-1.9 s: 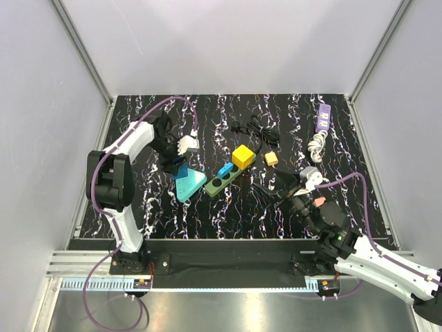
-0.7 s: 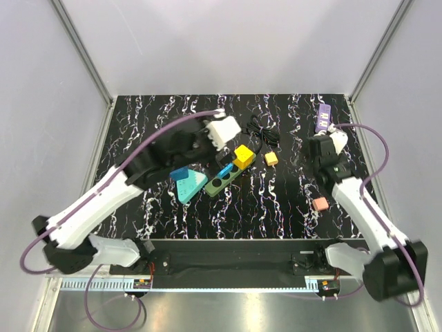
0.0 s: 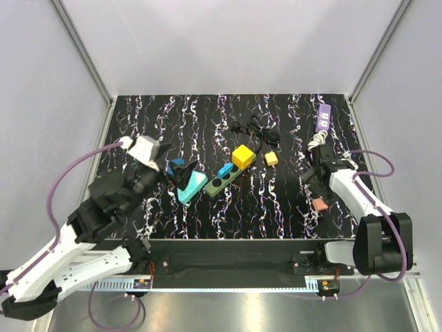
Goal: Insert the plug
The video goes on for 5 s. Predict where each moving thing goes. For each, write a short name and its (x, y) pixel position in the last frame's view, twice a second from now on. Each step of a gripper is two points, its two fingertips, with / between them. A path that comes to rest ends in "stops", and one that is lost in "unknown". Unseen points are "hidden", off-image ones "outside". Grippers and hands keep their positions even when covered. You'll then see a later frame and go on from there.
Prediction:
pink plug: (320, 204) (319, 204) (312, 199) (296, 185) (275, 171) (276, 163) (276, 163) (275, 164) (196, 164) (175, 188) (180, 188)
robot's left gripper: (172, 144)/(197, 159) (176, 146)/(203, 157) (174, 159)/(200, 167) (190, 165)/(212, 173) (233, 169)/(250, 173) (259, 165)/(275, 170) (266, 162)/(276, 165) (267, 166)/(274, 168) (174, 168)/(182, 167) (173, 189)/(179, 187) (179, 191)/(185, 189)
robot's right gripper: (310, 184)/(326, 201) (316, 193)/(330, 210) (314, 195)/(321, 203) (296, 168)/(301, 177) (275, 162)/(276, 172) (274, 155)/(273, 166) (273, 155)/(272, 166) (270, 152)/(269, 173) (266, 164)/(269, 182) (259, 171)/(266, 186) (259, 171)/(267, 185)

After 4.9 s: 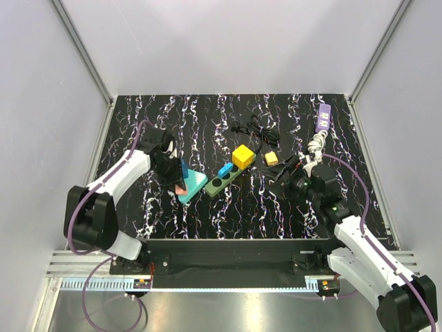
purple power strip: (323, 118) (323, 118) (323, 118) (323, 118) (323, 118) (323, 118) (323, 118) hidden (320, 136) (321, 140) (321, 140)
robot's left gripper: (178, 190)/(185, 188) (179, 190)/(185, 189) (179, 190)/(185, 188) (180, 190)/(186, 188) (171, 194)/(185, 191) (154, 172)/(179, 168) (176, 165)/(201, 170) (160, 166)/(186, 172) stops
robot's right gripper: (260, 171)/(267, 185) (260, 170)/(267, 184) (261, 170)/(268, 184) (262, 170)/(269, 183) (264, 172)/(271, 185) (266, 171)/(282, 185) (301, 139)/(320, 150) (311, 136)/(328, 139) (315, 166)/(333, 167) (281, 153)/(299, 153) (268, 160)/(285, 159)

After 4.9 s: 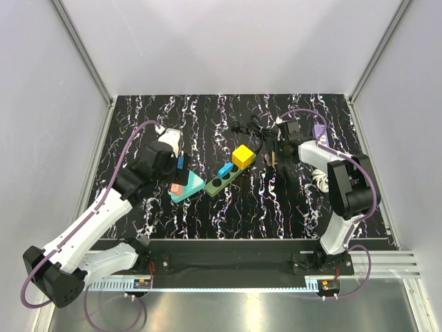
small orange plug: (271, 159) (271, 160) (258, 162) (246, 165) (236, 175) (236, 178) (239, 165) (240, 159) (241, 159) (251, 150) hidden
robot's left gripper: (162, 166)/(186, 172) (162, 166)/(187, 172) (186, 143)/(207, 147) (213, 150)/(225, 147) (227, 169)/(236, 166) (234, 171)/(236, 170) (239, 164)/(241, 161) (239, 157)/(239, 153) (240, 156)/(239, 152) (228, 160)/(234, 149) (189, 159)/(208, 157)
robot's right gripper: (268, 163)/(286, 162) (268, 157)/(275, 157) (273, 144)/(283, 142) (238, 163)/(245, 156) (227, 171)/(234, 163) (228, 174)/(235, 167) (230, 175)/(246, 158) (231, 166)/(244, 152) (234, 164)/(243, 153) (246, 154)/(257, 148) (310, 137)/(321, 144)

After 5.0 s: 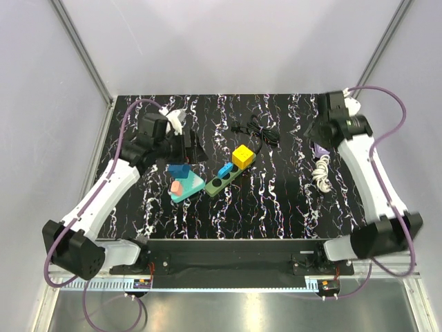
small orange plug: hidden (323, 124) (322, 123) (321, 132) (324, 139) (325, 139) (325, 142) stops
robot's left gripper: (188, 159)/(208, 158) (180, 167)/(202, 169) stops
robot's right gripper: (311, 136)/(321, 143) (319, 123)/(324, 133) (316, 120)/(318, 129) (314, 133)/(317, 142) (320, 139)/(323, 148) (320, 138)/(324, 147) (322, 141)/(325, 150) (319, 145)/(322, 154) stops

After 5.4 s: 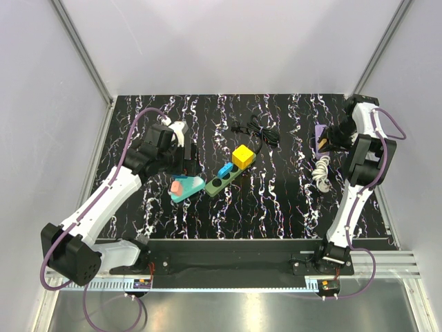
robot's right gripper: (320, 144)/(320, 153) (320, 144)/(320, 152) (321, 143)/(322, 151) (321, 143)/(322, 152) (321, 142)/(322, 151) (319, 146)/(319, 154) (317, 146)/(318, 155) (318, 144)/(319, 154) (319, 121)/(324, 141) (325, 130)/(325, 130) (323, 147)/(323, 147)

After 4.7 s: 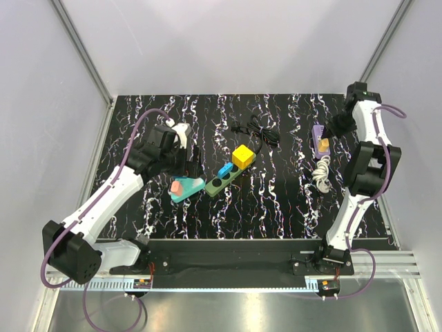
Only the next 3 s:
robot's left gripper: (181, 169)/(203, 172) (181, 169)/(203, 173) (180, 169)/(203, 173) (181, 169)/(203, 173) (181, 170)/(203, 173) (181, 165)/(203, 169) (159, 123)/(184, 129)
robot's right gripper: (323, 139)/(323, 139) (323, 147)/(323, 147) (321, 147)/(321, 147) (321, 147)/(321, 147) (326, 138)/(326, 138) (313, 125)/(330, 142) (304, 137)/(321, 149)

